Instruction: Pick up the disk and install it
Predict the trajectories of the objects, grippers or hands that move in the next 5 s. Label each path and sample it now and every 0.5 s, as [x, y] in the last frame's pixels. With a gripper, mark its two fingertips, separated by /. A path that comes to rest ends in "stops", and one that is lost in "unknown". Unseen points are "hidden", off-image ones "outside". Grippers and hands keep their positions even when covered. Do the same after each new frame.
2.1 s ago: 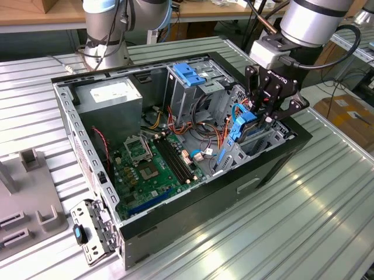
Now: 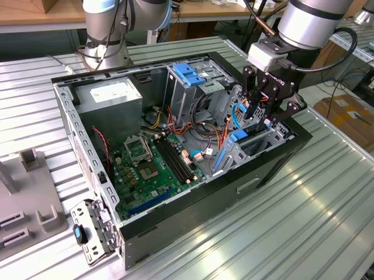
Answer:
gripper: [250, 117]/[261, 127] [249, 117]/[260, 128] [249, 117]/[260, 128] [249, 117]/[260, 127] [249, 117]/[260, 127] [249, 117]/[260, 127] [248, 114]/[259, 124] stops

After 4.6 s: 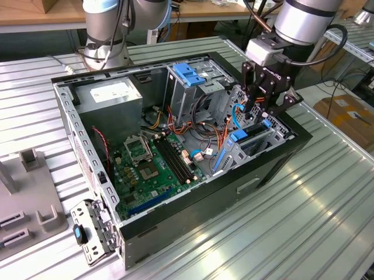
gripper: [249, 111]/[259, 120] [248, 112]/[258, 121] [248, 112]/[258, 121] [251, 116]/[253, 118] [251, 116]/[253, 118] [252, 115]/[254, 117] [252, 116]/[254, 117] [253, 117]/[255, 119] stops

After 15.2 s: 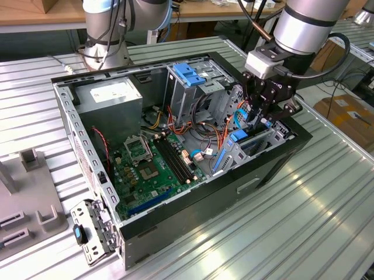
gripper: [251, 120]/[258, 126] [253, 116]/[260, 122] [254, 116]/[260, 121] [254, 115]/[261, 121] [254, 115]/[261, 121] [255, 115]/[261, 121] [254, 114]/[261, 120] [254, 112]/[261, 118] [254, 110]/[261, 116] [254, 108]/[261, 113] [257, 106]/[263, 112]

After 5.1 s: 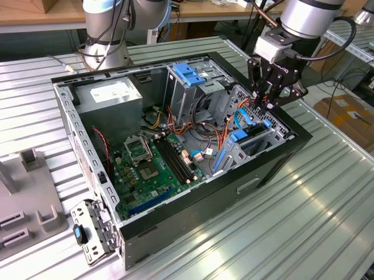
gripper: [257, 106]/[264, 111] [259, 105]/[265, 111] [260, 105]/[267, 110] [262, 104]/[269, 109] [262, 104]/[270, 108] [263, 102]/[271, 106] [265, 99]/[273, 104] stops

